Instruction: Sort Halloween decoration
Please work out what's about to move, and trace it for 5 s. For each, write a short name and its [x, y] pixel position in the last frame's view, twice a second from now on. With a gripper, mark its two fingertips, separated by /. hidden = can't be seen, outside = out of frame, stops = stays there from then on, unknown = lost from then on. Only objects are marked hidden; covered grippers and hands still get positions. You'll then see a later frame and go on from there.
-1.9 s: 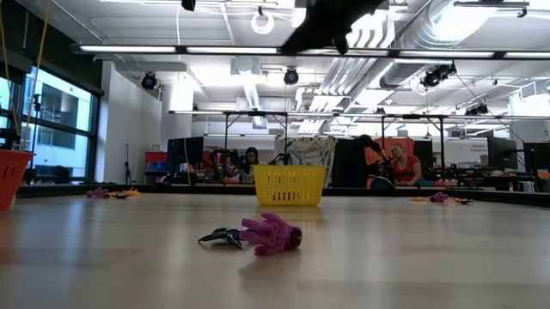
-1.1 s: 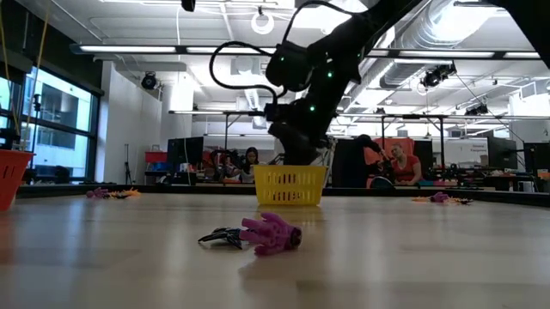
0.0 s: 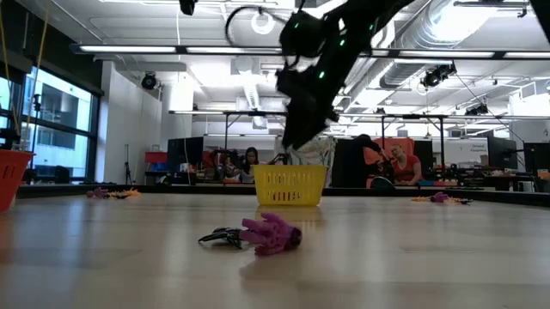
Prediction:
purple toy hand: [98, 194] [98, 194] [98, 194] [98, 194] [98, 194] [98, 194] [98, 194] [98, 194] [109, 182] [137, 151] [166, 120]
robot's left gripper: outside outside outside outside outside outside [136, 106]/[148, 107] [91, 163]/[103, 165] [92, 187]/[102, 191] [96, 193]/[101, 195] [135, 159]/[135, 159]
robot's right gripper: [287, 143]/[296, 145] [344, 106]/[353, 116] outside outside outside outside outside outside stops

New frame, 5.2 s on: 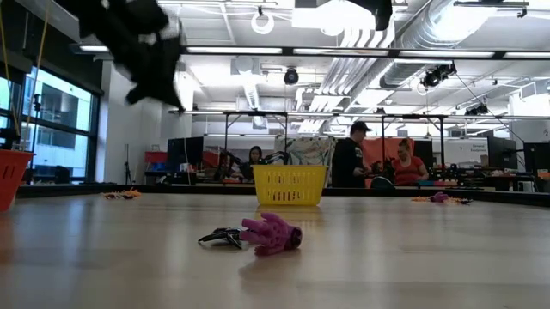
yellow plastic basket: [290, 185] [290, 185] [290, 185] [290, 185] [290, 185] [290, 185] [284, 184] [272, 182] stops
purple toy hand: [177, 108] hidden hidden hidden hidden [292, 118] [281, 188] [275, 192] stops
robot's left gripper: [187, 103]/[187, 103] outside outside outside [271, 3]/[271, 2] [297, 125]/[297, 125] [287, 182]/[287, 182] [289, 185]/[289, 184] [289, 169]/[294, 167] [272, 50]/[280, 38] outside

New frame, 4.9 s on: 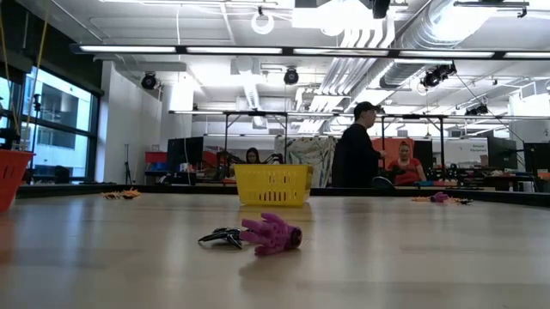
robot's right gripper: outside outside outside outside outside [346, 63]/[358, 82] [422, 144]/[440, 145] [429, 190]/[446, 187] [434, 201]/[444, 199] [444, 190]/[444, 190] [395, 93]/[395, 93]

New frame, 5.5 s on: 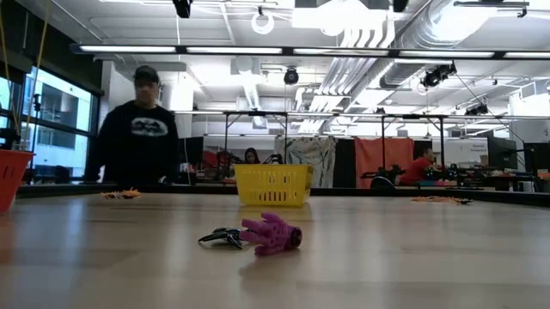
purple toy hand: hidden hidden hidden hidden [281, 83] [279, 166] [288, 190] [289, 193] stops
robot's right gripper: outside outside outside outside [283, 95]/[283, 95] [281, 167]/[281, 167] [286, 186]/[287, 186] [290, 189]/[291, 189] [289, 189]/[292, 190] [285, 158]/[290, 161] [333, 101]/[335, 106]

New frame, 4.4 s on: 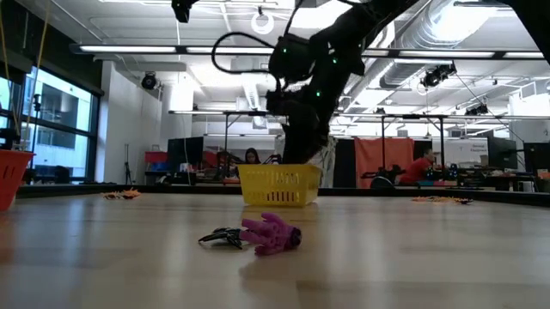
robot's left gripper: outside outside outside outside outside outside outside [265, 68]/[262, 40] [325, 75]/[339, 21] [288, 144]/[312, 119] [289, 186]/[313, 177]
robot's right gripper: [285, 170]/[290, 171] [318, 109]/[320, 113] [352, 49]/[356, 62] outside outside outside outside/[340, 2] [340, 4]/[342, 20] [343, 33]/[348, 47] [342, 46]/[348, 59] [344, 50]/[349, 62]

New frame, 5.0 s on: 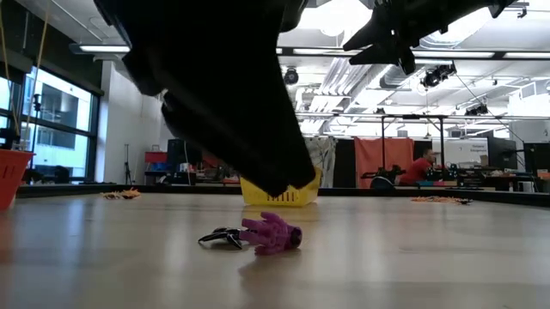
purple toy hand: [271, 234] [271, 234] [271, 234] [275, 235] [277, 235] [279, 236] [292, 133] hidden [206, 4] hidden hidden
robot's left gripper: [289, 186]/[313, 177] [293, 187]/[313, 182] [311, 228]/[329, 228] [305, 164]/[318, 154] [294, 213]/[305, 217] [289, 240]/[302, 249] [283, 211]/[284, 211] outside [214, 5]/[214, 4] outside outside
robot's right gripper: [344, 50]/[349, 62] [344, 50]/[349, 62] [344, 51]/[350, 63] [345, 53]/[351, 65] [345, 54]/[351, 65] [346, 55]/[351, 66] [346, 55]/[352, 66] [346, 48]/[349, 62] outside/[336, 19] outside outside/[321, 13]

